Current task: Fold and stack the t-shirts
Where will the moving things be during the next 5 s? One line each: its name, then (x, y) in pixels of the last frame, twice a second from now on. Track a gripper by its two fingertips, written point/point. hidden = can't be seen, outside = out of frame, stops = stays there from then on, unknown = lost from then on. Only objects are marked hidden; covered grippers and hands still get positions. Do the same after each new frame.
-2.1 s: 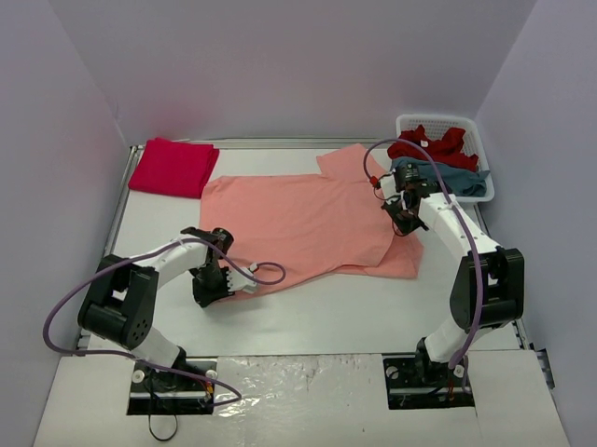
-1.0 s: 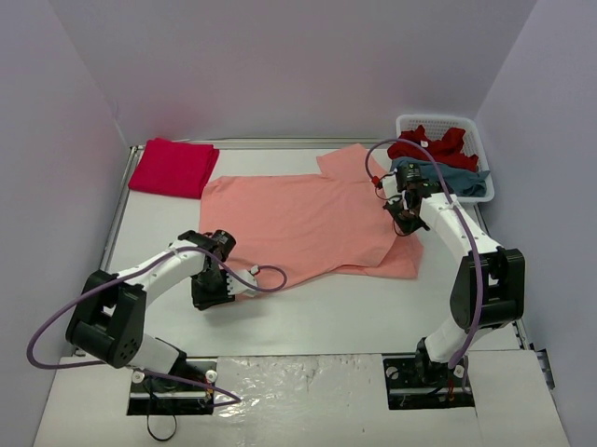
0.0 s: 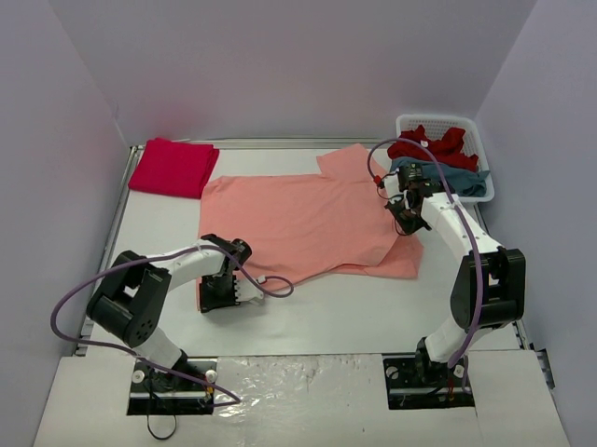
robot's left gripper: (203, 309)/(203, 311) (205, 311)/(205, 311) (209, 299)/(209, 299) (209, 289)/(209, 289) (204, 274)/(204, 274) (198, 259)/(198, 259) (191, 247)/(191, 247) (190, 240)/(190, 240) (185, 239)/(185, 239) (188, 245)/(188, 245) (190, 249)/(190, 249)
robot's right gripper: (410, 232)/(410, 232) (410, 232)/(410, 232) (411, 229)/(411, 229) (413, 230)/(413, 230) (413, 224)/(413, 224) (414, 215)/(414, 215) (412, 211)/(412, 211) (402, 207)/(402, 207) (396, 208)/(396, 208) (397, 210)/(397, 210) (392, 213)/(392, 213)

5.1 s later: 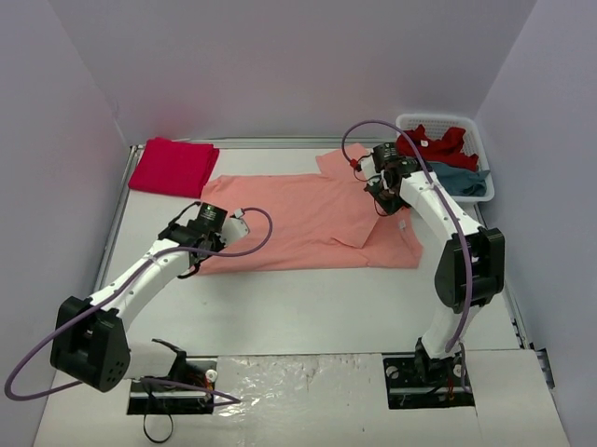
robot's left gripper: (190, 250)/(190, 250) (190, 251)/(190, 251) (188, 254)/(188, 254) (187, 253)/(187, 254) (184, 256)/(184, 256) (183, 257)/(184, 258) (182, 258)/(183, 259) (182, 260)/(182, 261) stops
robot's right gripper: (392, 212)/(392, 212) (392, 204)/(392, 204) (393, 203)/(393, 203) (388, 200)/(400, 192) (375, 219)/(384, 211) (366, 231)/(373, 222) (358, 241)/(365, 233) (361, 237)/(362, 237) (360, 229)/(360, 229) (349, 218)/(349, 218) (344, 212)/(348, 205)

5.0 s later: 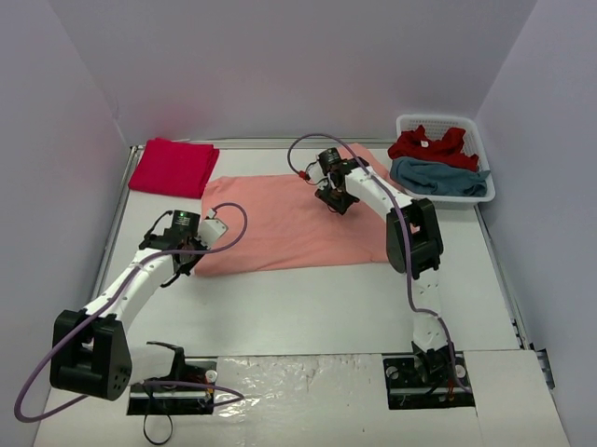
robot's left gripper: (180, 263)/(181, 264) (191, 264)/(193, 266) (198, 246)/(202, 250) (200, 250)/(203, 252) (203, 251)/(203, 251) (199, 252)/(199, 252) (196, 245)/(196, 245) (194, 234)/(194, 234) (196, 239)/(196, 240) (188, 232)/(191, 235) (189, 273)/(192, 276)
robot's right gripper: (343, 211)/(348, 205) (366, 222)/(372, 215) (387, 239)/(394, 232) (392, 241)/(400, 234) (398, 248)/(406, 242) (398, 250)/(407, 244) (397, 249)/(405, 243) (396, 249)/(404, 243) (395, 252)/(403, 246) (395, 255)/(404, 249) (405, 262)/(413, 256)

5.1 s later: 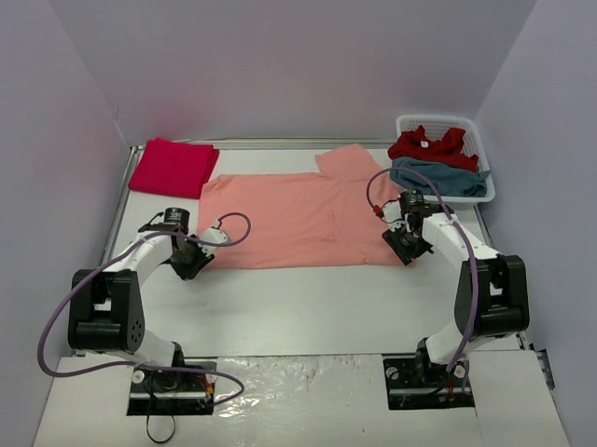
salmon pink t-shirt: (306, 215) (306, 215) (306, 215) (306, 215) (306, 215) (306, 215) (306, 215) (307, 216) (308, 221) (310, 231) (311, 242)
robot's left gripper: (190, 273)/(192, 277) (191, 272)/(194, 276) (191, 269)/(194, 275) (192, 267)/(195, 273) (194, 268)/(194, 268) (194, 268)/(194, 268) (195, 268)/(195, 268) (194, 267)/(194, 267) (187, 266)/(187, 266) (182, 275)/(182, 275) (181, 285)/(181, 285)
robot's right gripper: (406, 262)/(414, 257) (408, 265)/(416, 259) (408, 268)/(416, 262) (409, 269)/(417, 264) (414, 271)/(422, 266) (409, 272)/(417, 267) (407, 266)/(412, 262) (413, 264)/(413, 264) (417, 265)/(417, 265) (421, 279)/(421, 279) (425, 287)/(425, 287)

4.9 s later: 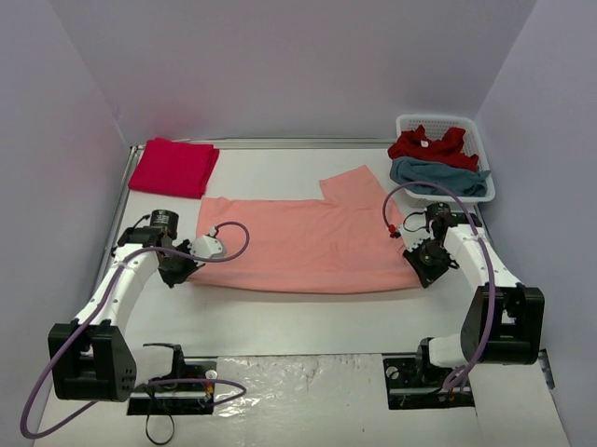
salmon pink t-shirt: (311, 240) (311, 248) (312, 257) stops
robot's left gripper: (181, 282)/(181, 282) (180, 292)/(180, 292) (178, 294)/(180, 301) (178, 278)/(181, 287) (189, 219)/(196, 224) (197, 212)/(204, 214) (198, 210)/(205, 212) (204, 210)/(210, 212) (205, 211)/(207, 212) (206, 212)/(206, 212) (202, 213)/(202, 213)
robot's right gripper: (424, 286)/(424, 286) (427, 291)/(427, 291) (425, 297)/(435, 288) (429, 276)/(442, 265) (415, 243)/(428, 233) (406, 238)/(419, 229) (395, 239)/(407, 230) (392, 238)/(405, 229) (393, 238)/(406, 229) (393, 238)/(405, 229) (386, 204)/(399, 195)

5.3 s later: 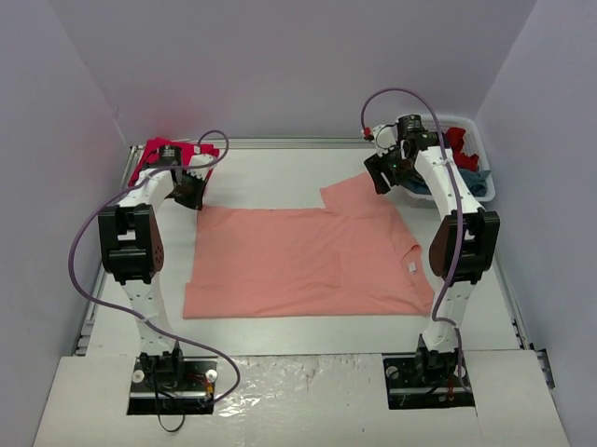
robot's right gripper: (377, 191)/(390, 182) (363, 174)/(376, 166) (357, 169)/(375, 160) (352, 179)/(370, 171) (351, 176)/(368, 172) (354, 176)/(362, 174) (358, 176)/(360, 175) (361, 176)/(361, 176) (365, 169)/(365, 169) (372, 167)/(372, 167) (379, 172)/(379, 172)

